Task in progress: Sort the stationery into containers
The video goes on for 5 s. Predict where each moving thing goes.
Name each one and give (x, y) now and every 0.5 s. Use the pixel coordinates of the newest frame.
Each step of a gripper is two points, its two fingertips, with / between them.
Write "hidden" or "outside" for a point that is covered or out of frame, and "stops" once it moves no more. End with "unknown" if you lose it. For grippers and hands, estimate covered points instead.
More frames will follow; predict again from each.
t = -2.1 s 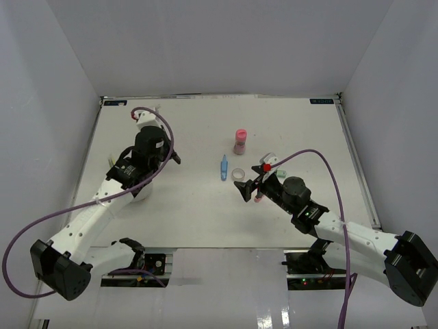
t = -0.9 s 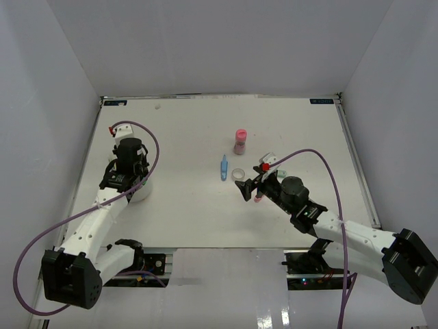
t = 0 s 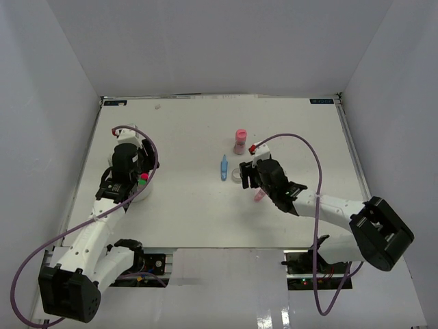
clear tape roll: (238, 175) (238, 175) (239, 175) (239, 178) (235, 175) (232, 175) (230, 175) (229, 175) (220, 167) hidden hidden
robot's left gripper: (138, 156)/(154, 153) (141, 156)/(157, 153) (144, 156)/(160, 153) (174, 161)/(187, 159) (213, 174)/(226, 174) (219, 174)/(229, 173) (222, 172)/(229, 171) (225, 172)/(228, 172) (218, 170)/(222, 170) (170, 144)/(175, 144) (142, 146)/(147, 148)
robot's right gripper: (241, 173)/(256, 168) (239, 170)/(250, 168) (243, 174)/(247, 174) (240, 173)/(242, 172) (232, 168)/(234, 167) (232, 169)/(233, 168) (231, 170)/(233, 169) (231, 170)/(233, 169) (226, 174)/(243, 165) (236, 179)/(255, 168) (240, 183)/(259, 172)

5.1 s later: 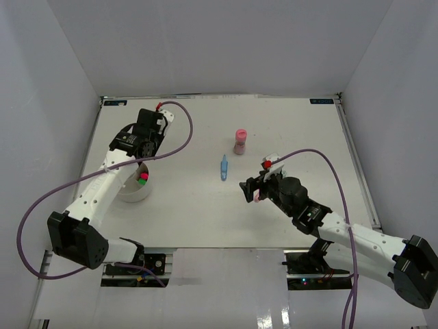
robot's left gripper: (141, 147)/(146, 150) (134, 153)/(139, 156) (127, 158)/(131, 162) (127, 151)/(130, 155) (132, 153)/(134, 157) (132, 156)/(134, 161) (130, 156)/(134, 164) (129, 156)/(134, 165) (130, 127)/(146, 138) (148, 130)/(171, 134) (164, 145)/(183, 149)
robot's right gripper: (240, 183)/(259, 172) (243, 183)/(262, 173) (244, 183)/(263, 173) (244, 183)/(263, 173) (244, 183)/(263, 173) (245, 184)/(264, 174) (245, 184)/(264, 174) (245, 184)/(264, 174) (247, 182)/(267, 173) (260, 175)/(281, 172) (255, 172)/(275, 167)

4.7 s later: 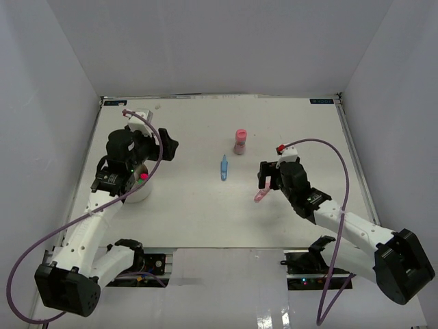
translucent green correction tape: hidden hidden hidden (275, 173) (275, 173) (275, 172) (274, 170) (273, 168) (272, 166) (265, 164) (249, 166)
robot's left gripper: (155, 138)/(177, 142) (165, 144)/(184, 149) (166, 144)/(186, 150) (168, 146)/(188, 152) (170, 147)/(189, 153) (171, 147)/(190, 154) (171, 147)/(191, 154) (172, 148)/(191, 155) (175, 151)/(194, 157) (193, 158)/(208, 158) (225, 158)/(241, 157)
robot's right gripper: (259, 174)/(280, 170) (254, 172)/(275, 167) (267, 177)/(289, 176) (270, 168)/(291, 165) (269, 176)/(289, 171) (272, 175)/(285, 172) (274, 175)/(283, 173) (271, 174)/(282, 170) (272, 173)/(278, 170) (261, 167)/(266, 163) (243, 167)/(248, 162)

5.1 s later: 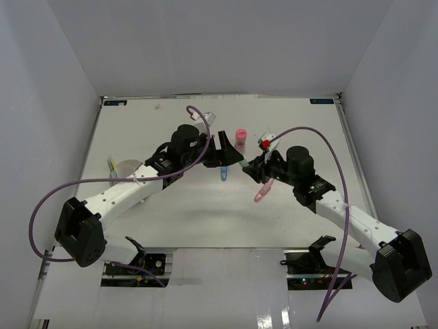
translucent green correction tape: (247, 167) (244, 165) (221, 163) (164, 158) hidden hidden hidden hidden hidden hidden hidden
robot's left gripper: (227, 158)/(242, 157) (240, 160)/(245, 160) (237, 159)/(239, 159) (164, 152)/(166, 151) (129, 169)/(132, 168) (124, 179)/(127, 177) (122, 180)/(132, 176) (132, 164)/(149, 159) (153, 161)/(167, 158) (159, 167)/(174, 166) (161, 167)/(175, 167)
robot's right gripper: (243, 168)/(247, 163) (243, 171)/(247, 166) (239, 177)/(253, 161) (242, 177)/(256, 164) (242, 177)/(257, 165) (242, 178)/(257, 166) (244, 177)/(260, 167) (257, 180)/(277, 177) (259, 189)/(280, 192) (252, 188)/(269, 189) (242, 192)/(255, 188)

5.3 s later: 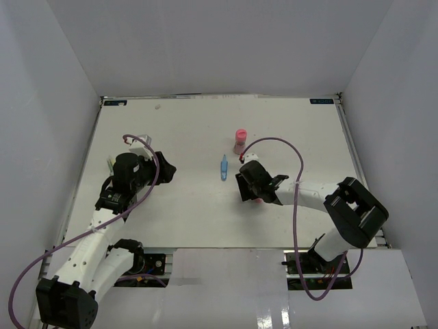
translucent pink correction tape: (255, 193) (253, 192) (253, 193) (248, 188) (238, 177) (232, 172) (230, 172) stops
robot's left gripper: (161, 168)/(175, 168) (161, 169)/(175, 168) (162, 169)/(176, 169) (179, 173)/(190, 173) (211, 167)/(221, 166) (222, 166)/(231, 165) (227, 164)/(229, 163) stops
robot's right gripper: (243, 193)/(255, 189) (242, 190)/(253, 186) (246, 189)/(251, 187) (241, 182)/(247, 179) (228, 173)/(233, 169) (224, 172)/(229, 167) (225, 173)/(230, 169) (223, 176)/(234, 166) (225, 181)/(236, 171) (226, 181)/(235, 173) (227, 181)/(233, 174)

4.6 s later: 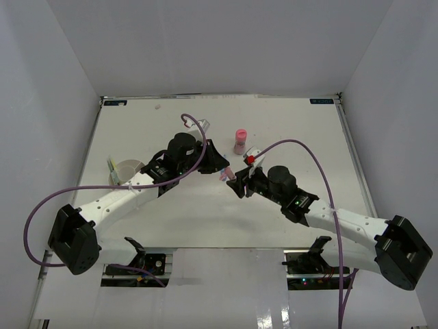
translucent pink correction tape: (228, 173) (228, 173) (229, 173) (231, 173) (232, 172) (231, 165) (229, 160) (227, 162) stops
robot's left gripper: (227, 163)/(228, 163) (227, 163)/(229, 163) (228, 164)/(230, 164) (227, 164)/(230, 164) (219, 162)/(229, 162) (206, 176)/(217, 176) (218, 189)/(227, 188) (221, 184)/(230, 182) (220, 175)/(228, 172) (218, 165)/(227, 165) (218, 162)/(227, 163)
robot's right gripper: (226, 181)/(234, 174) (227, 181)/(233, 174) (228, 180)/(233, 174) (229, 179)/(232, 176) (232, 179)/(236, 176) (233, 178)/(237, 175) (227, 169)/(231, 166) (226, 172)/(229, 169) (228, 175)/(231, 172) (228, 180)/(232, 176) (228, 180)/(231, 177)

